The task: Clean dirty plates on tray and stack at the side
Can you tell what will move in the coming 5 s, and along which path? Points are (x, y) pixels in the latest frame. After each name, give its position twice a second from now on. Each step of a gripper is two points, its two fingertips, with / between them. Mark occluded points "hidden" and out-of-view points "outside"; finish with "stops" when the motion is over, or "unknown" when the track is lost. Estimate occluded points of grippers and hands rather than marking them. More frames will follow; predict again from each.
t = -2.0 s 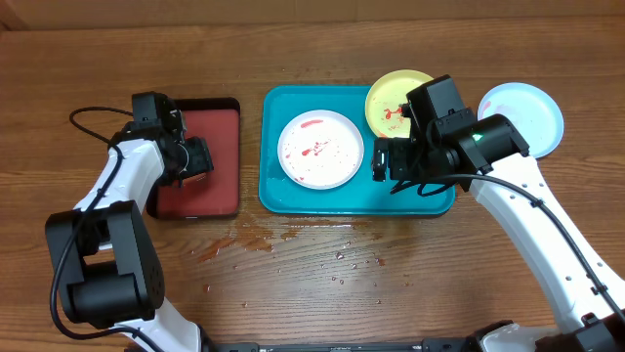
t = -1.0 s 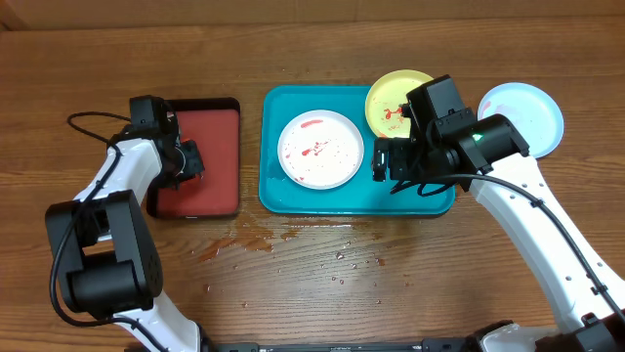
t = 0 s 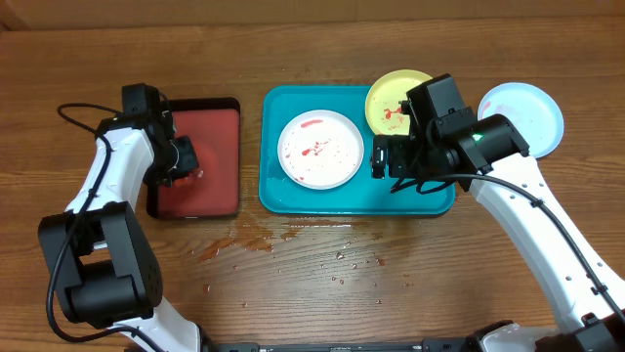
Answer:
orange-pink sponge: (187, 172) (189, 172) (190, 172) (191, 173) (191, 173) (203, 123) (286, 110) (308, 127) (317, 139) (317, 144) (312, 154)
robot's left gripper: (185, 173)/(185, 173) (193, 170)/(193, 170) (194, 171)/(194, 171) (194, 172)/(195, 172) (194, 172)/(195, 172) (210, 136)/(210, 136) (283, 122)/(284, 122) (312, 140)/(312, 140) (319, 143)/(319, 143) (315, 144)/(316, 144) (313, 154)/(313, 154)
robot's right gripper: (372, 161)/(421, 163) (372, 161)/(421, 162) (372, 161)/(421, 162) (372, 161)/(421, 162) (372, 159)/(420, 161) (365, 150)/(405, 155) (362, 156)/(384, 161) (360, 156)/(375, 160) (356, 154)/(356, 154) stops

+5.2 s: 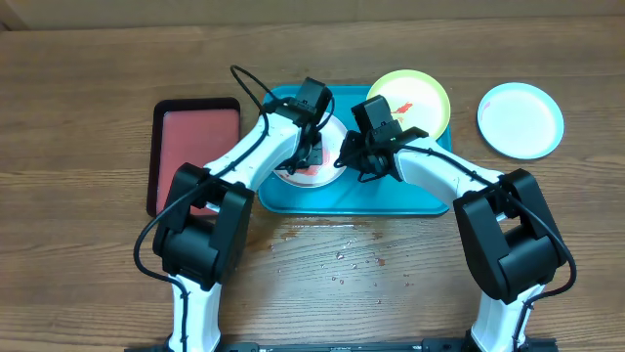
orange-pink sponge: (311, 157) (312, 150) (314, 142) (314, 142) (313, 148) (314, 142) (324, 143) (326, 140) (305, 140) (294, 151) (296, 166)
robot's left gripper: (295, 162)/(295, 162) (287, 155)/(287, 155) (310, 141)/(310, 141) (318, 149)/(318, 149) (310, 163)/(310, 163) (322, 149)/(322, 149) (336, 151)/(336, 151) (334, 141)/(334, 141) (309, 139)/(309, 139) (282, 160)/(282, 160) (300, 173)/(300, 173)

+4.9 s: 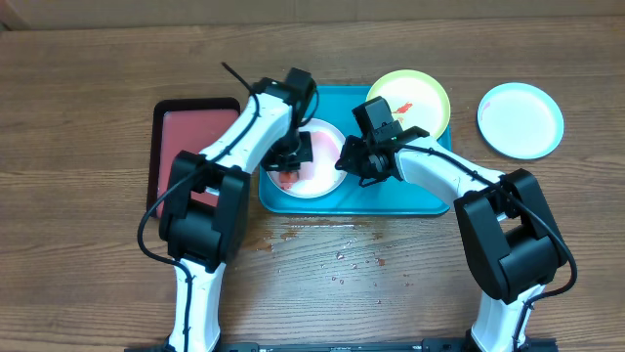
white plate: (307, 158) (308, 158) (307, 157) (306, 159) (306, 159) (306, 158) (306, 157) (306, 157) (306, 156) (312, 160) (334, 138)
orange-pink sponge: (290, 166) (313, 162) (311, 148) (283, 157) (293, 165) (309, 154) (302, 146) (284, 142) (216, 121) (199, 152) (198, 166)
robot's left gripper: (292, 171)/(292, 171) (319, 165)/(319, 165) (309, 148)/(309, 148) (282, 169)/(282, 169) (293, 175)/(293, 175) (319, 155)/(320, 155) (299, 154)/(299, 154) (286, 156)/(286, 156) (209, 120)/(209, 120) (182, 151)/(196, 147) (182, 155)/(225, 140)
robot's right gripper: (350, 163)/(351, 163) (351, 163)/(351, 163) (350, 164)/(351, 164) (350, 164)/(350, 164) (350, 165)/(350, 165) (350, 165)/(350, 165) (350, 165)/(350, 165) (350, 165)/(350, 165) (350, 166)/(350, 166) (350, 167)/(350, 167) (378, 148)/(378, 148)

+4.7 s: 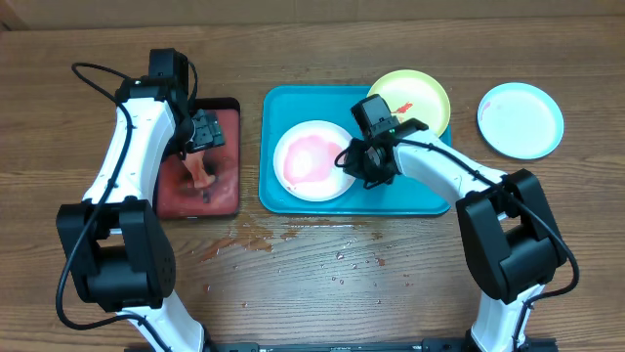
white plate: (315, 161) (347, 122) (326, 105) (328, 93) (330, 98) (333, 113) (332, 130) (323, 134) (321, 134) stops
robot's left gripper: (170, 156)/(214, 143) (181, 142)/(226, 126) (166, 123)/(217, 109) (166, 122)/(218, 109) (166, 122)/(218, 110) (166, 127)/(218, 115) stops
robot's right gripper: (359, 170)/(359, 170) (391, 128)/(392, 128) (369, 117)/(369, 117) (363, 108)/(363, 108) (363, 107)/(363, 107) (372, 132)/(372, 133) (361, 161)/(361, 161) (344, 150)/(350, 165) (366, 154)/(378, 167) (361, 155)/(372, 161) (353, 159)/(364, 165)

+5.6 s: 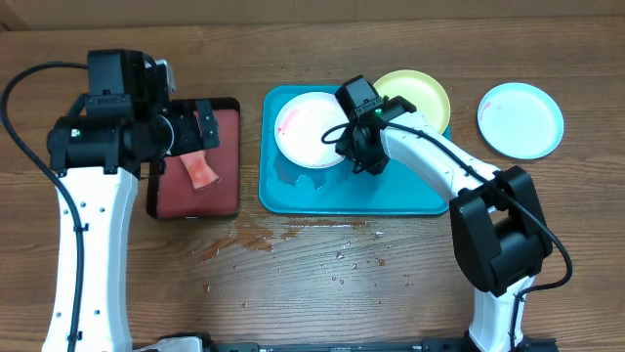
white plate: (315, 130) (315, 130) (315, 130) (315, 130) (315, 130) (315, 130) (315, 130) (315, 130) (319, 134) (326, 140) (327, 140)
orange-pink sponge: (198, 165) (198, 165) (198, 165) (198, 165) (198, 167) (197, 168) (194, 154) (209, 145) (224, 144) (228, 145) (210, 143)
robot's left gripper: (165, 140)/(217, 128) (172, 167)/(221, 154) (175, 173)/(220, 159) (185, 180)/(225, 166) (197, 180)/(222, 171) (209, 175)/(209, 175) (202, 161)/(203, 161) (213, 149)/(213, 149) (244, 145)/(245, 145) (228, 145)/(228, 145) (199, 146)/(199, 146)
robot's right gripper: (349, 150)/(367, 160) (346, 147)/(364, 158) (349, 153)/(367, 162) (351, 157)/(369, 167) (352, 159)/(370, 168) (352, 160)/(371, 169) (352, 159)/(371, 168) (345, 145)/(357, 151) (345, 149)/(355, 154) (347, 151)/(362, 158) (363, 145)/(383, 155)

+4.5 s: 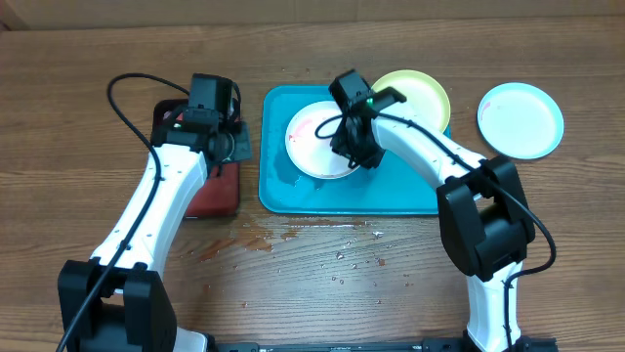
white plate: (326, 140) (327, 140) (327, 140) (323, 137) (322, 137) (315, 146) (312, 150) stops
orange-pink sponge: (228, 145) (210, 143) (199, 143) (202, 144) (246, 140) (277, 135) (289, 134) (287, 136) (285, 138) (285, 140) (283, 145)
robot's left gripper: (228, 145)/(228, 145) (199, 146)/(199, 146) (201, 146)/(202, 146) (208, 147)/(208, 147) (256, 142)/(256, 142) (291, 144)/(291, 144) (290, 147)/(291, 147) (275, 148)/(275, 148) (275, 137)/(275, 137) (278, 136)/(278, 136) (275, 149)/(275, 149)
robot's right gripper: (347, 151)/(362, 158) (363, 145)/(383, 155) (357, 146)/(374, 154) (362, 156)/(362, 156) (361, 159)/(361, 159) (352, 167)/(352, 167) stops

